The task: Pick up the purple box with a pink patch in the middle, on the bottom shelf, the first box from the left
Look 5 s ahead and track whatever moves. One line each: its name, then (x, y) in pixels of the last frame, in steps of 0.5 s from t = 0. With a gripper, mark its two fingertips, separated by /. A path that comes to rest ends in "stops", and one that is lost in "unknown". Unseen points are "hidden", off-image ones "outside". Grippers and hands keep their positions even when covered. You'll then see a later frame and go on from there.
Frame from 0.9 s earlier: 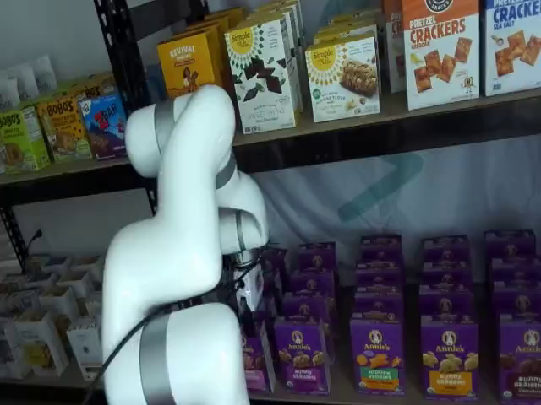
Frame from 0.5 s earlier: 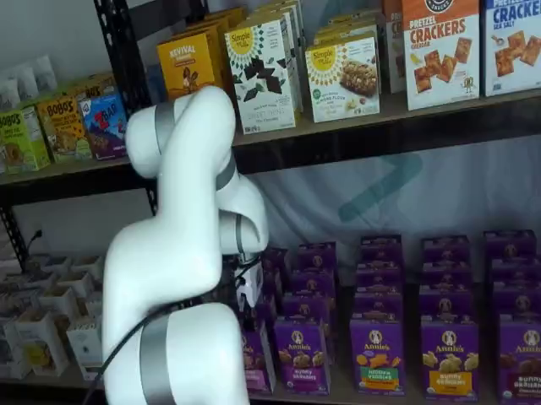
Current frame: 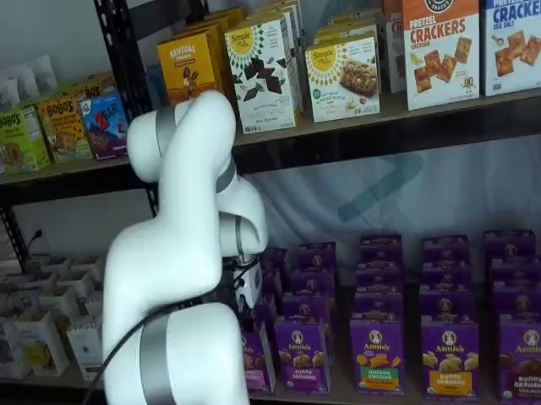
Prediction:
gripper: (249, 328)/(257, 303) (249, 332)/(257, 306) (250, 338)/(258, 311) (250, 345)/(258, 319) (251, 348)/(259, 322) (251, 346)/(258, 323) (252, 346)/(258, 326) (251, 347)/(257, 328) (251, 347)/(256, 331) (252, 346)/(256, 334) (252, 345)/(255, 336)

